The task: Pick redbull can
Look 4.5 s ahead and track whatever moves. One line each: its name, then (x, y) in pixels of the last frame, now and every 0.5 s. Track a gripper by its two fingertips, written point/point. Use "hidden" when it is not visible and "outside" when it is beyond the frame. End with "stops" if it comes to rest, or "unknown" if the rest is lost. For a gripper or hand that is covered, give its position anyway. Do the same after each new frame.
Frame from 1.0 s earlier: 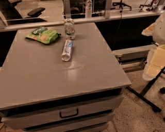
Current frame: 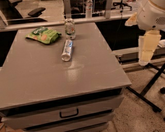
robot gripper: (126, 24)/(143, 64) (109, 24)/(134, 58) (99, 22)/(128, 53) (87, 23)/(118, 49) (67, 28)/(103, 44) (57, 36)/(93, 45) (53, 43)/(88, 46) (56, 49)/(83, 51) (59, 55)/(77, 55) (59, 53)/(72, 53)

